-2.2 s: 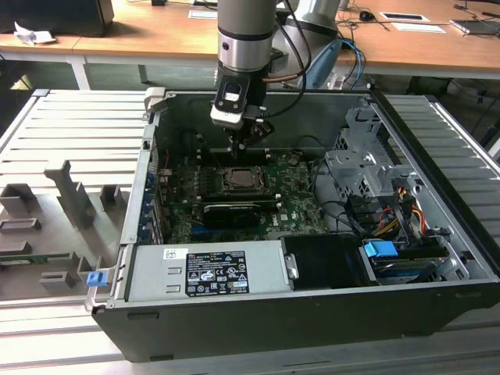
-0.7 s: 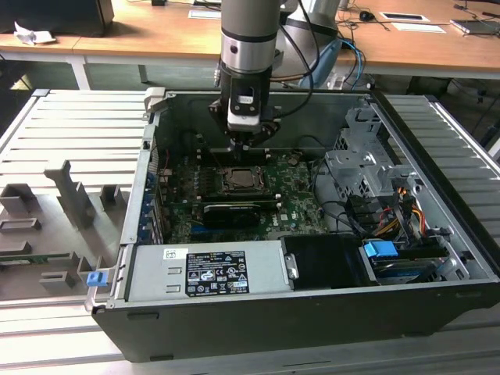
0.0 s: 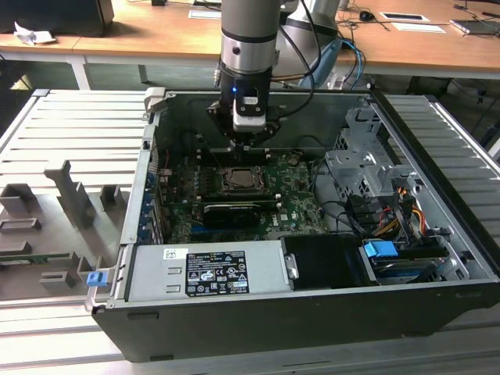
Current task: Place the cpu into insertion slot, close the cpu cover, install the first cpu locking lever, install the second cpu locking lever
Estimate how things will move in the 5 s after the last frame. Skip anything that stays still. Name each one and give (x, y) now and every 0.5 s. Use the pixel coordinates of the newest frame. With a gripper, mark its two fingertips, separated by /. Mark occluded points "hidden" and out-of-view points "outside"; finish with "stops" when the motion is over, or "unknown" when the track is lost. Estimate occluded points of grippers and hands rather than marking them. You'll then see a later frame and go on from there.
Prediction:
gripper: (240, 162)/(240, 162) (240, 163)/(240, 162) (240, 161)/(240, 161) (240, 161)/(240, 161) (240, 162)/(239, 162) (240, 162)/(239, 162) (237, 160)/(236, 160) (229, 161)/(229, 161) (216, 162)/(215, 162) (207, 162)/(206, 162) (201, 161)/(201, 161)

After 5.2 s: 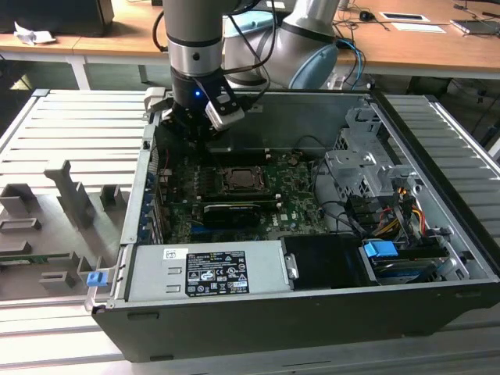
first cpu locking lever: (215, 158) (217, 157) (218, 156) (220, 155) (223, 155) (227, 157) (232, 159) (237, 161) stops
gripper: (199, 160)/(199, 160) (199, 157)/(199, 157) (200, 155)/(200, 155) (210, 155)/(209, 155) (222, 155)/(222, 155) (233, 155)/(233, 155) (233, 152)/(233, 152) (234, 155)/(234, 155) (236, 158)/(236, 158) stops

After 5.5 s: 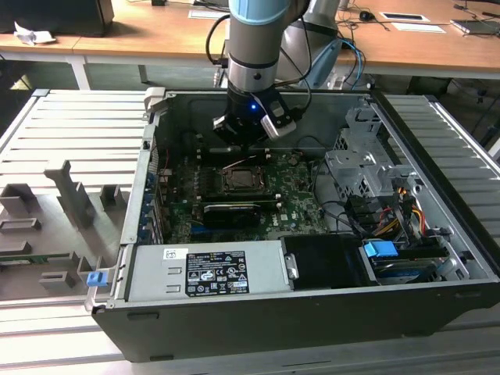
gripper: (242, 160)/(242, 160) (245, 161)/(244, 161) (247, 163)/(247, 163) (248, 166)/(247, 166) (248, 167)/(248, 167) (249, 168)/(248, 168) (249, 168)/(248, 168) (249, 169)/(248, 169) (249, 169)/(248, 169) (249, 166)/(249, 166) (249, 163)/(249, 163)

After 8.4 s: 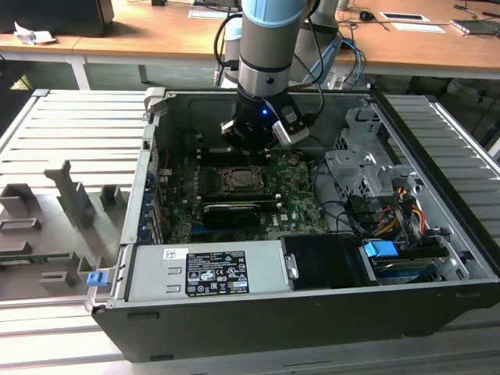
gripper: (251, 165)/(251, 165) (252, 169)/(251, 169) (252, 169)/(252, 169) (252, 169)/(252, 169) (253, 172)/(253, 172) (254, 178)/(253, 178) (255, 183)/(254, 183) (253, 186)/(253, 186) (249, 188)/(248, 188) (238, 189)/(237, 189) (232, 194)/(232, 194)

